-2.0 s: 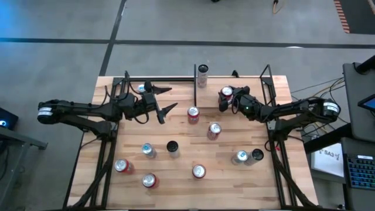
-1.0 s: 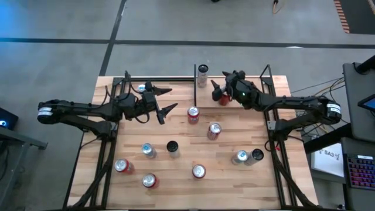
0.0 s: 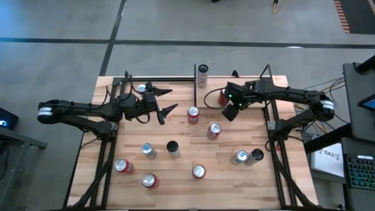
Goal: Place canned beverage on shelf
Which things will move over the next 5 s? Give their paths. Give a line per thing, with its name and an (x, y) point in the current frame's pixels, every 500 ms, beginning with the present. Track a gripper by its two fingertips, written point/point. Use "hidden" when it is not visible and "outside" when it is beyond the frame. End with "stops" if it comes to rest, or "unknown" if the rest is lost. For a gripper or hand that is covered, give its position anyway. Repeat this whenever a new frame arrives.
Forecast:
red soda can: (225, 97) (225, 97) (225, 97) (225, 97) (225, 97) (226, 96) (229, 95) (231, 94) (233, 92) (233, 91) (234, 89)
robot's right gripper: (230, 109)/(234, 105) (233, 97)/(233, 97) (232, 92)/(232, 92) (232, 96)/(232, 96) (225, 93)/(225, 93) (229, 93)/(229, 93) (234, 91)/(234, 91) (236, 96)/(236, 96) (238, 93)/(238, 93) (240, 89)/(240, 89) (236, 90)/(236, 90)

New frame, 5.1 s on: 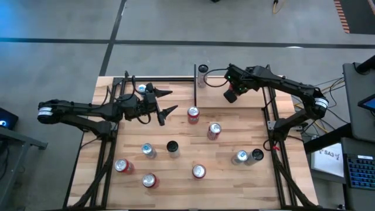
robot's left gripper: (173, 92)/(178, 105) (173, 92)/(178, 105) (173, 92)/(178, 105) (169, 85)/(176, 97) (153, 85)/(160, 96) (142, 77)/(151, 85) (137, 81)/(149, 90) (138, 81)/(150, 89) (138, 83)/(150, 91) stops
robot's right gripper: (237, 89)/(237, 89) (238, 85)/(238, 85) (234, 83)/(234, 83) (229, 74)/(229, 74) (226, 76)/(226, 76) (225, 77)/(225, 77) (225, 77)/(225, 77) (224, 79)/(224, 79) (223, 81)/(223, 81) stops

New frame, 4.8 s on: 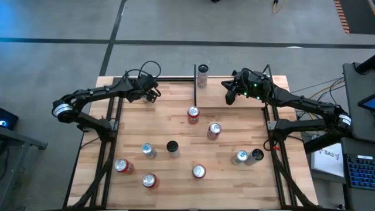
slim silver and blue can: (144, 93) (151, 94) (157, 94) (166, 96) (180, 98) (185, 99) (184, 99) (184, 99) (188, 99) (192, 98) (192, 98)
robot's left gripper: (137, 86)/(148, 92) (140, 87)/(148, 91) (143, 86)/(150, 91) (160, 88)/(165, 97) (173, 91)/(177, 100) (178, 92)/(183, 102) (177, 91)/(182, 101) (178, 91)/(183, 100) (176, 93)/(181, 106) (175, 96)/(178, 109) (182, 97)/(187, 112)
robot's right gripper: (222, 82)/(222, 82) (221, 84)/(221, 84) (220, 83)/(220, 83) (211, 91)/(211, 91) (201, 96)/(201, 96) (195, 100)/(195, 98) (187, 107)/(188, 94) (182, 107)/(182, 95) (189, 102)/(189, 94) stops

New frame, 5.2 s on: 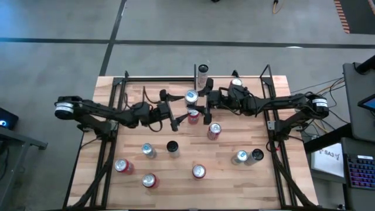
slim silver and blue can: (192, 98) (191, 99) (191, 100) (189, 101) (188, 102) (187, 99) (190, 97) (193, 95) (202, 90) (213, 87) (225, 88)
robot's left gripper: (186, 97)/(191, 112) (192, 97)/(197, 111) (192, 99)/(196, 108) (189, 100)/(193, 109) (187, 100)/(191, 109) (186, 97)/(191, 106) (186, 97)/(190, 105) (185, 95)/(191, 107) (182, 93)/(189, 105) (178, 92)/(185, 105) (176, 91)/(183, 104)
robot's right gripper: (188, 103)/(189, 94) (188, 104)/(189, 95) (188, 105)/(189, 95) (188, 106)/(189, 92) (193, 104)/(193, 90) (188, 104)/(189, 89) (183, 101)/(184, 90) (187, 98)/(187, 88) (198, 89)/(200, 79) (207, 88)/(209, 79) (220, 87)/(222, 79)

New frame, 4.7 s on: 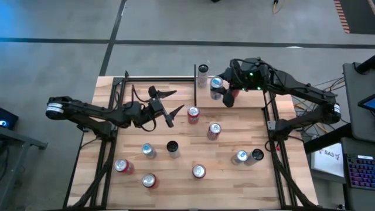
slim silver and blue can: (217, 88) (230, 87) (238, 89) (247, 91) (254, 93) (251, 95) stops
robot's right gripper: (212, 88)/(214, 79) (226, 85)/(229, 77) (237, 81)/(243, 74) (243, 88)/(249, 82) (251, 88)/(257, 84) (247, 92)/(253, 89) (247, 91)/(254, 88) (249, 90)/(256, 88) (250, 91)/(257, 89) (247, 91)/(258, 88) (249, 84)/(260, 80)

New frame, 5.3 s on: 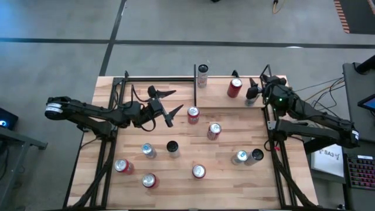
slim silver and blue can: (253, 96) (253, 96) (253, 96) (253, 96) (253, 96) (253, 96) (252, 94) (250, 92) (249, 91) stops
robot's right gripper: (250, 78)/(261, 75) (239, 85)/(246, 81) (251, 97)/(253, 96) (257, 97)/(257, 97) (260, 97)/(260, 97) (261, 96)/(261, 96) (259, 93)/(259, 93) (259, 90)/(259, 90) (255, 87)/(255, 87) (253, 81)/(253, 81) (249, 80)/(249, 80)

